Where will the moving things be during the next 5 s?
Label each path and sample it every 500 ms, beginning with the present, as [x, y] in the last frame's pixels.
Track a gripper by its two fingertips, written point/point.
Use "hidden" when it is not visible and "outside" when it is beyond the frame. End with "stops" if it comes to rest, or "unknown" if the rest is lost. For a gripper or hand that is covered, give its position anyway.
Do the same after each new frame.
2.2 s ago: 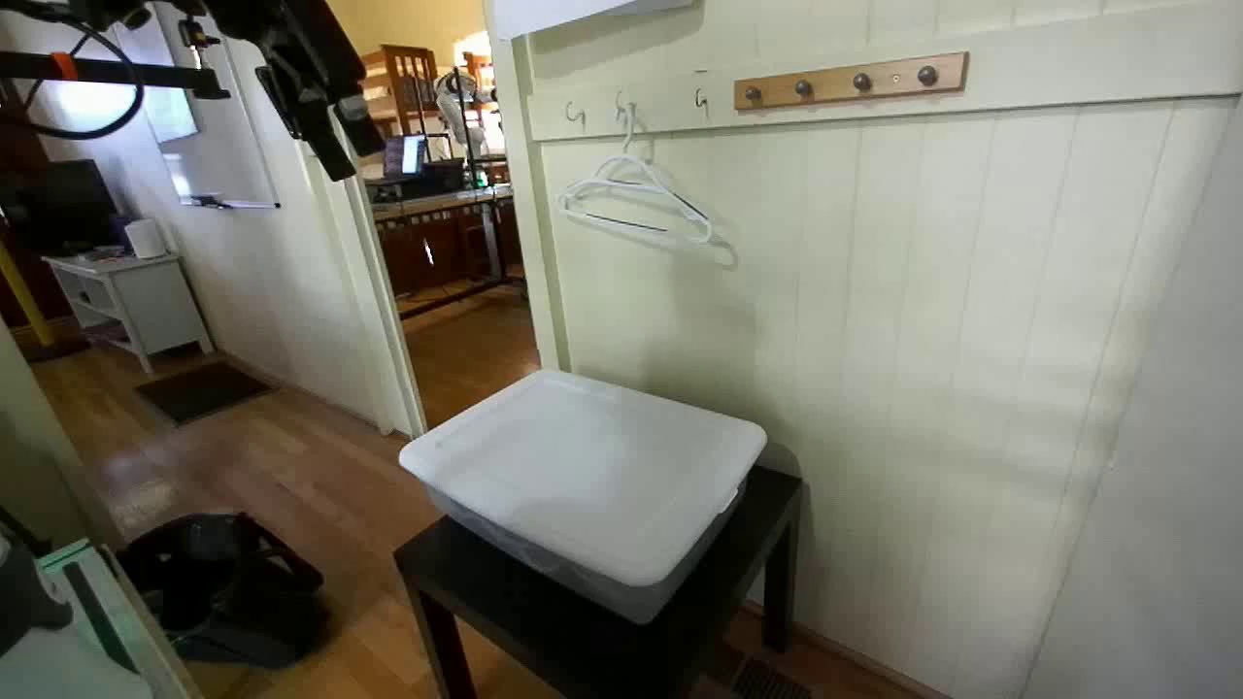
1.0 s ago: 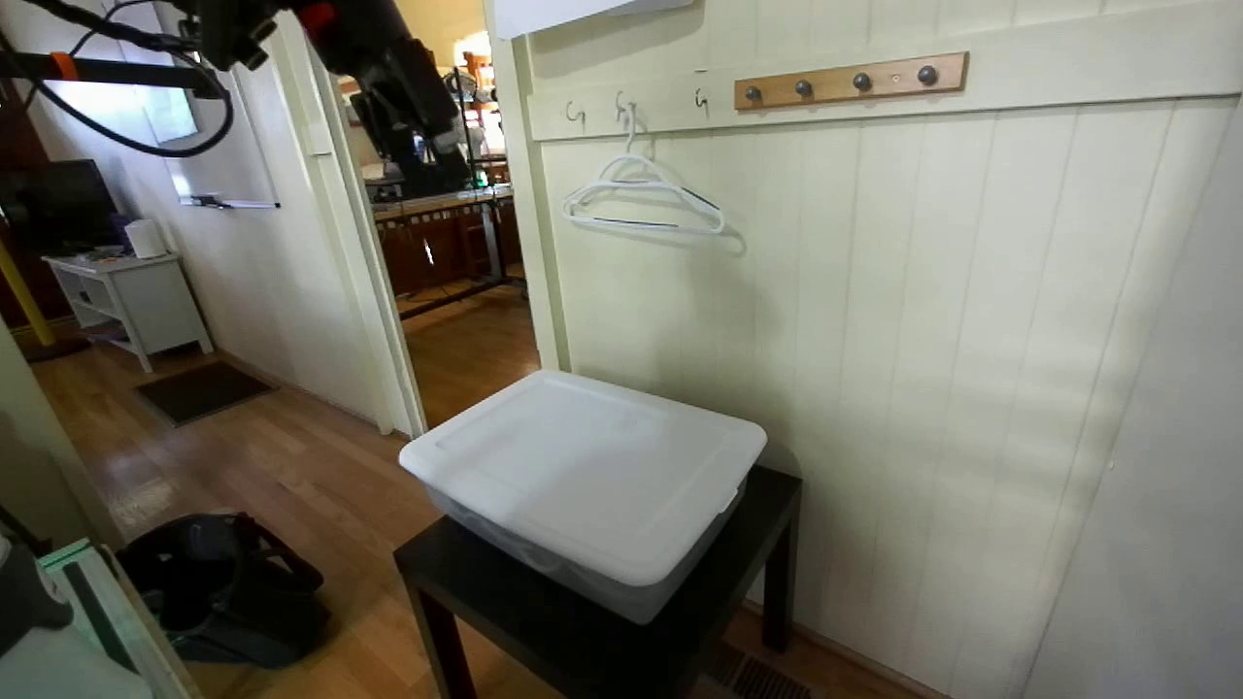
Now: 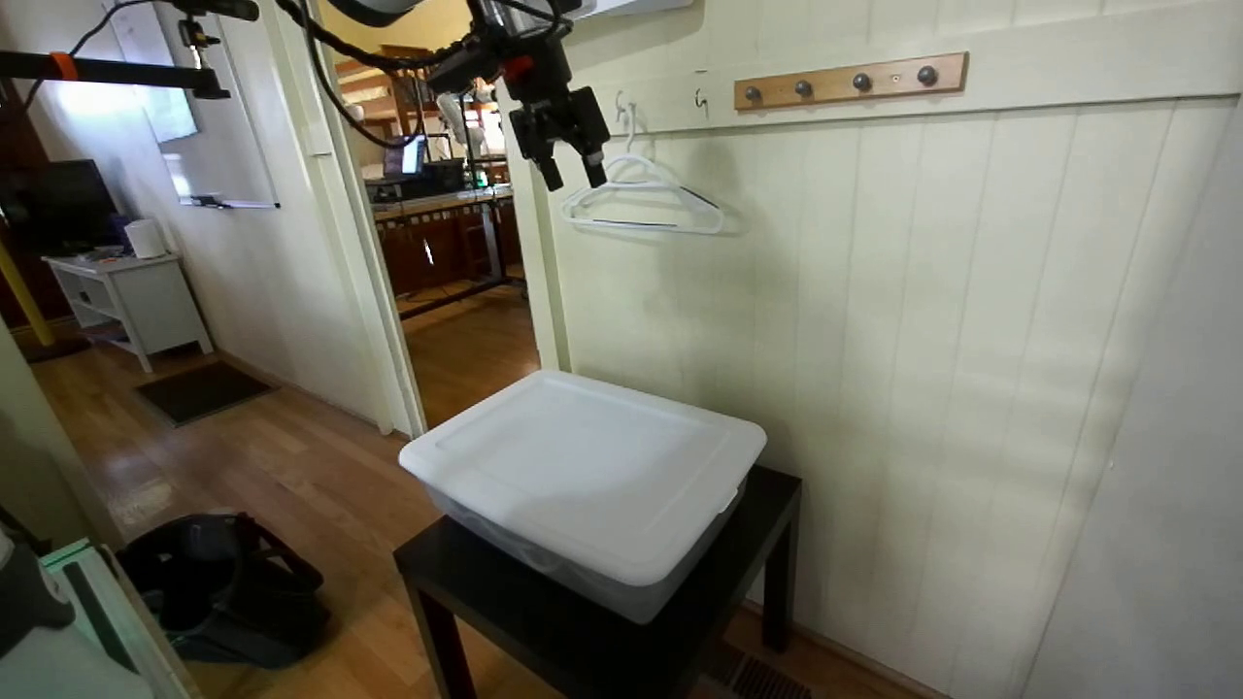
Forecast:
gripper: [600, 184]/[560, 189] [618, 185]/[580, 183] [640, 178]/[606, 175] [681, 190]/[644, 185] [689, 178]/[646, 183] [682, 155]/[640, 170] [682, 154]/[641, 170] [681, 159]/[640, 171] [682, 170]/[641, 180] [679, 172]/[640, 192] [675, 172]/[639, 197]

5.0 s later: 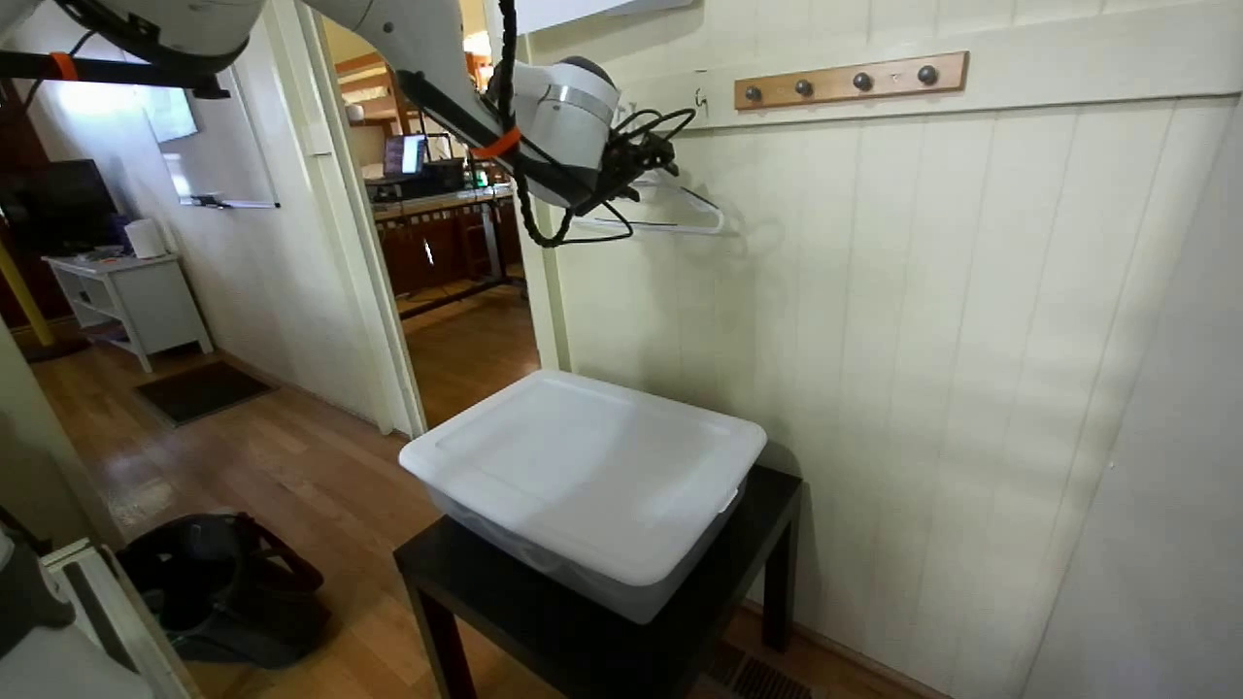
white plastic clothes hanger: [639, 190] [637, 192] [637, 190] [644, 186] [658, 179] [658, 179] [661, 182] [670, 184] [681, 183] [687, 174] [694, 182]
gripper: [675, 172]/[639, 197] [674, 171]/[642, 198] [673, 182]/[657, 196] [673, 179]/[672, 181] [679, 175]/[679, 175] [687, 178]/[687, 178] [696, 181]/[696, 181] [704, 184]/[704, 184] [712, 186]/[712, 186] [722, 171]/[722, 171] [739, 170]/[739, 170]

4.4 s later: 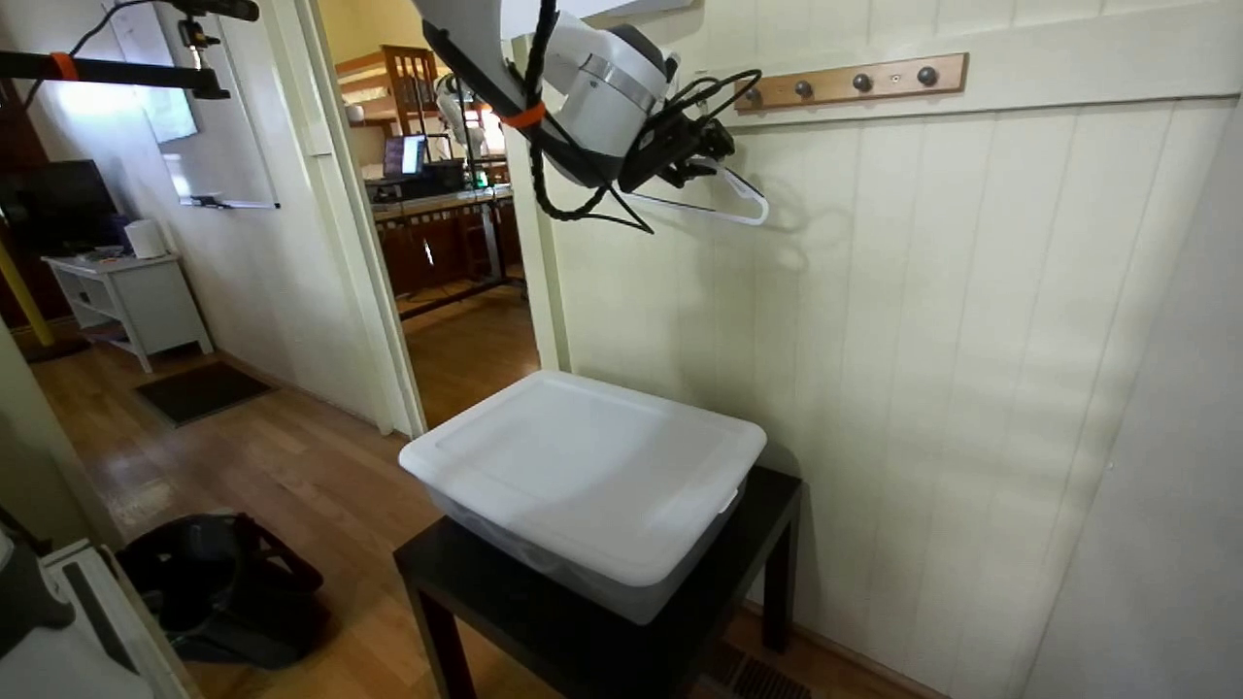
white plastic clothes hanger: [686, 173] [693, 181] [700, 189] [706, 197] [709, 206] [705, 206] [696, 181] [686, 164] [676, 157] [688, 152] [699, 156]
gripper: [719, 173]/[719, 173] [736, 169]/[736, 169] [742, 187]/[742, 187] [736, 203]/[736, 203] [738, 216]/[738, 216] [736, 221]/[736, 221] [727, 186]/[727, 186] [719, 165]/[719, 165] [718, 157]/[718, 157] [729, 146]/[729, 146] [736, 155]/[736, 155]

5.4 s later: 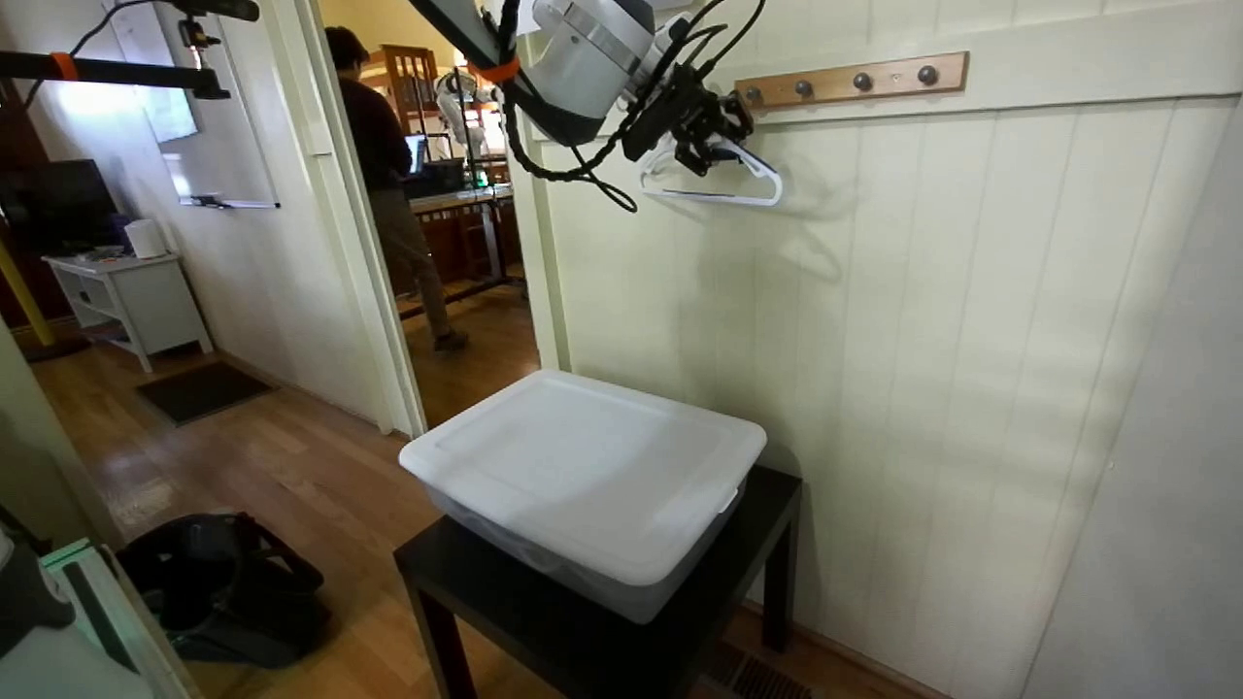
white plastic clothes hanger: [709, 159] [714, 160] [717, 161] [717, 161] [717, 161] [717, 161] [717, 161] [717, 161] [717, 161] [725, 156] [734, 151]
gripper: [746, 160]/[746, 160] [753, 162]/[753, 162] [753, 162]/[753, 162] [753, 162]/[753, 162] [753, 162]/[753, 162] [753, 162]/[753, 162] [753, 162]/[753, 162] [753, 162]/[753, 162] [753, 162]/[753, 162] [761, 157]/[761, 157] [781, 146]/[781, 146]

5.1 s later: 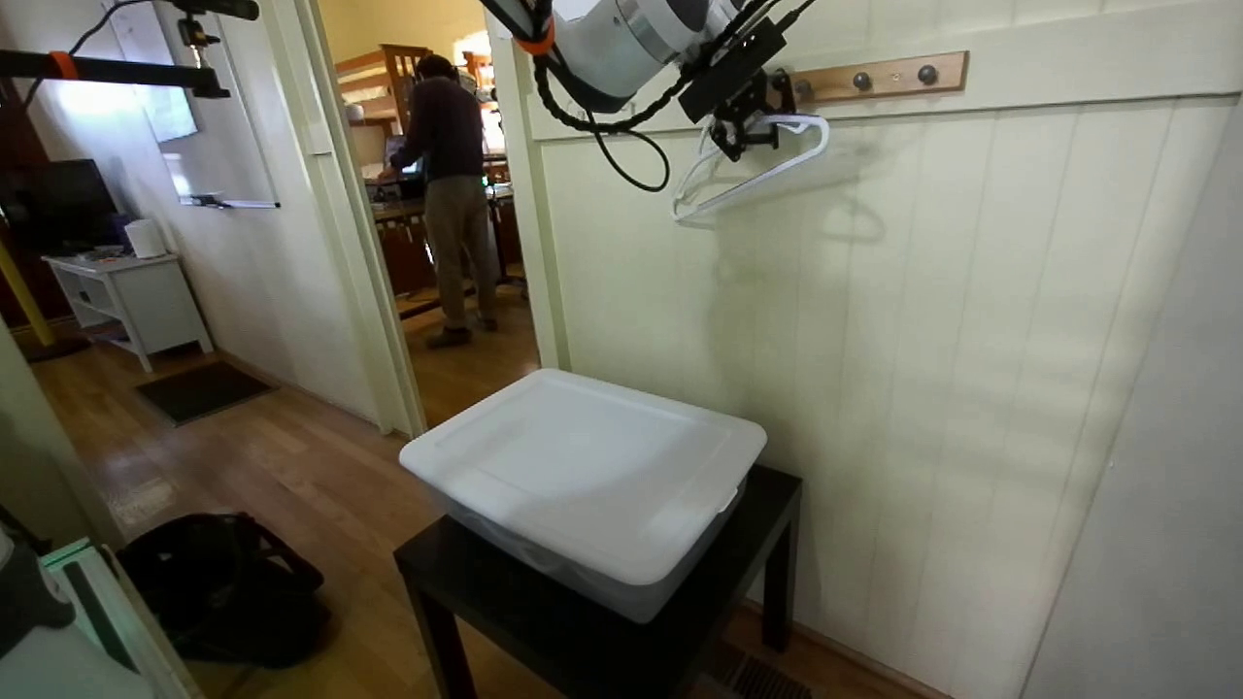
white plastic clothes hanger: [736, 150] [737, 162] [739, 167] [741, 164] [743, 160] [740, 148] [740, 146] [754, 154] [766, 153] stops
gripper: [778, 148]/[778, 148] [771, 158]/[771, 158] [775, 166]/[775, 166] [788, 156]/[788, 156] [787, 152]/[787, 152] [787, 135]/[787, 135] [786, 137]/[786, 137] [802, 157]/[802, 157] [813, 153]/[813, 153] [813, 139]/[813, 139] [815, 139]/[815, 139]

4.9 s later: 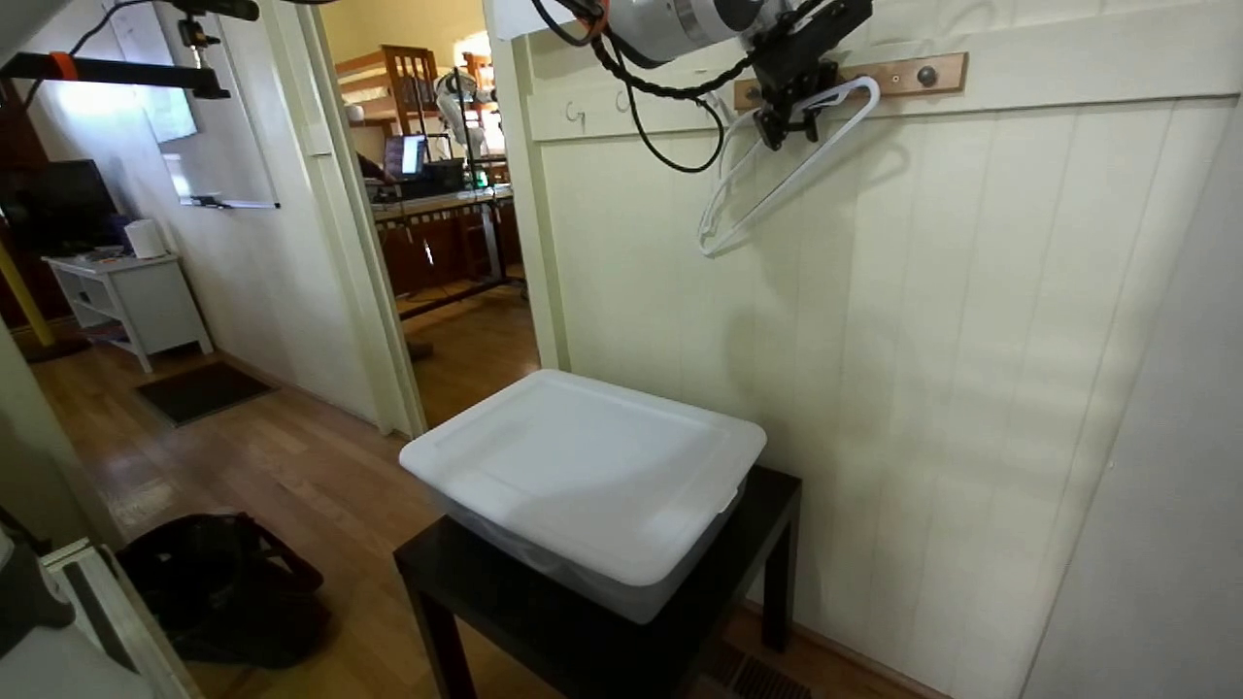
gripper: [814, 139]/[814, 139] [816, 138]/[816, 138] [808, 137]/[808, 137] [803, 136]/[803, 136] [802, 135]/[802, 135] [804, 135]/[804, 135] [806, 135]/[806, 135] [809, 134]/[809, 134] [811, 133]/[811, 133] [813, 132]/[813, 132] [828, 103]/[828, 103]

